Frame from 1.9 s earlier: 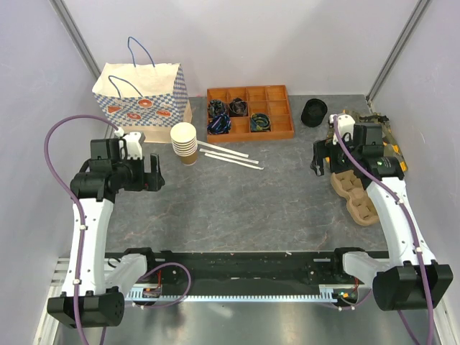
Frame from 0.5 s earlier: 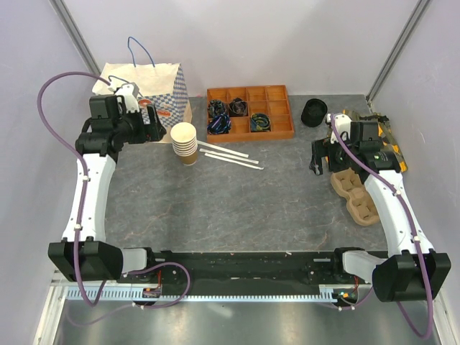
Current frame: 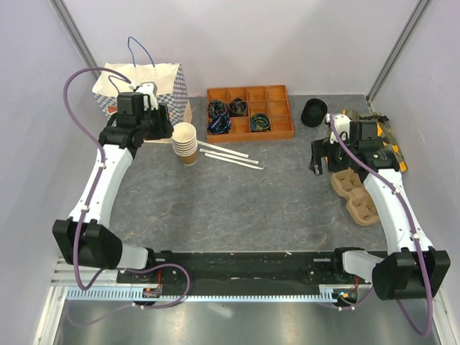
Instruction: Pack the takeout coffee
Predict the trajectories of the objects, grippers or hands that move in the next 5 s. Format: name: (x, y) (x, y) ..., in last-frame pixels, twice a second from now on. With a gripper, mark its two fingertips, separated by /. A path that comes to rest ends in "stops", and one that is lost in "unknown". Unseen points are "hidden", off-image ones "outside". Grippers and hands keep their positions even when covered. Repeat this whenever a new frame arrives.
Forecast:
single brown paper cup: (185, 138) (185, 138) (185, 138) (185, 138) (185, 138) (185, 138) (185, 137) (183, 135) (182, 126) (194, 131) (211, 149)
stack of paper cups: (185, 145) (185, 145) (185, 145) (185, 145) (185, 145) (185, 145) (185, 144) (182, 143) (181, 143) (175, 143) (172, 143)
robot's left gripper: (158, 129)/(172, 128) (167, 136)/(177, 135) (170, 131)/(176, 131) (171, 133)/(175, 132) (172, 126)/(172, 126) (171, 130)/(175, 130) (173, 129)/(173, 129) (171, 126)/(171, 126) (170, 120)/(170, 120) (169, 108)/(169, 108) (222, 173)/(222, 173)

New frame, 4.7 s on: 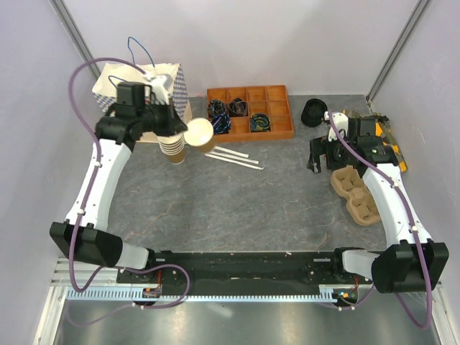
single brown paper cup: (201, 135) (218, 159) (236, 182) (247, 195) stops
robot's left gripper: (188, 128)/(188, 128) (234, 182)/(234, 182) (237, 183)/(237, 183) (241, 184)/(241, 184) (236, 173)/(248, 183) (219, 149)/(231, 159) (217, 151)/(228, 159) (219, 154)/(230, 161) stops
robot's right gripper: (309, 165)/(331, 159) (307, 168)/(329, 162) (307, 169)/(329, 163) (307, 169)/(329, 163) (312, 151)/(335, 144) (316, 99)/(335, 93) (306, 109)/(316, 106) (305, 113)/(313, 109) (307, 112)/(313, 109) (307, 116)/(311, 114) (305, 117)/(311, 114)

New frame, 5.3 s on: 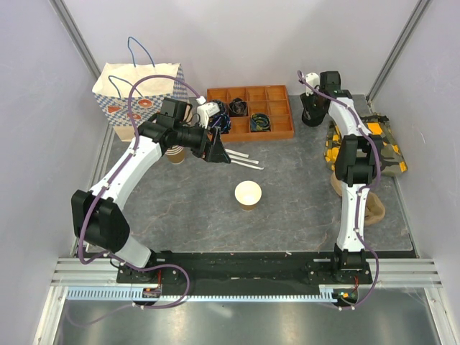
robot's right gripper: (307, 116)/(312, 114) (306, 115)/(312, 112) (311, 112)/(313, 111) (313, 112)/(313, 112) (312, 115)/(312, 115) (309, 118)/(315, 115) (311, 117)/(315, 116) (313, 117)/(315, 117) (314, 116)/(314, 116) stops

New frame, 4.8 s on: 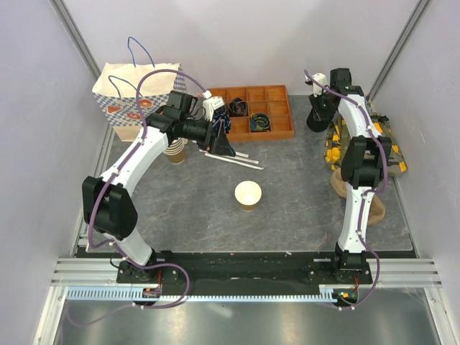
single black cup lid: (320, 114) (320, 114) (320, 114) (320, 114) (319, 116) (315, 122) (311, 129) stops
stack of black lids: (318, 119) (318, 119) (318, 119) (318, 119) (317, 120) (313, 126) (310, 132) stops
robot's right gripper: (316, 119)/(319, 117) (316, 119)/(320, 117) (315, 120)/(319, 118) (313, 120)/(320, 116) (314, 121)/(317, 119) (313, 123)/(313, 123) (305, 131)/(305, 131) (301, 134)/(305, 132) (304, 133)/(309, 131) (317, 116)/(322, 114) (316, 122)/(321, 120)

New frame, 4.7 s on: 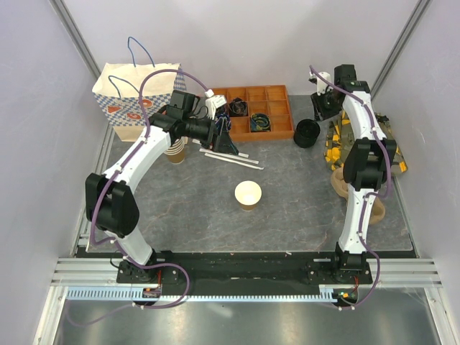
robot's left gripper: (230, 149)/(238, 153) (230, 149)/(239, 153) (230, 149)/(239, 153) (230, 149)/(239, 153) (231, 148)/(240, 152) (251, 138)/(259, 141) (272, 122)/(285, 124) (286, 126)/(298, 127) (291, 126)/(299, 126) (293, 132)/(298, 132) (297, 132)/(300, 132)

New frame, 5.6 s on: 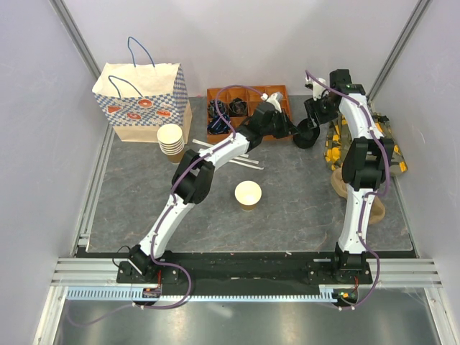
single black cup lid: (307, 129) (305, 125) (288, 100) (260, 126) (244, 144) (246, 143) (248, 144) stops
robot's left gripper: (299, 131)/(299, 131) (295, 127)/(295, 127) (277, 102)/(277, 102) (232, 136)/(232, 136) (236, 153)/(236, 153) (239, 153)/(239, 153) (242, 154)/(242, 154) (243, 153)/(243, 153) stops
robot's right gripper: (310, 128)/(320, 123) (309, 113)/(328, 104) (329, 78)/(353, 72) (329, 102)/(349, 101) (287, 137)/(297, 139) (267, 130)/(274, 132) (261, 137)/(264, 138) (263, 144)/(266, 145) (262, 147)/(264, 148) (261, 147)/(264, 148) (261, 143)/(264, 144)

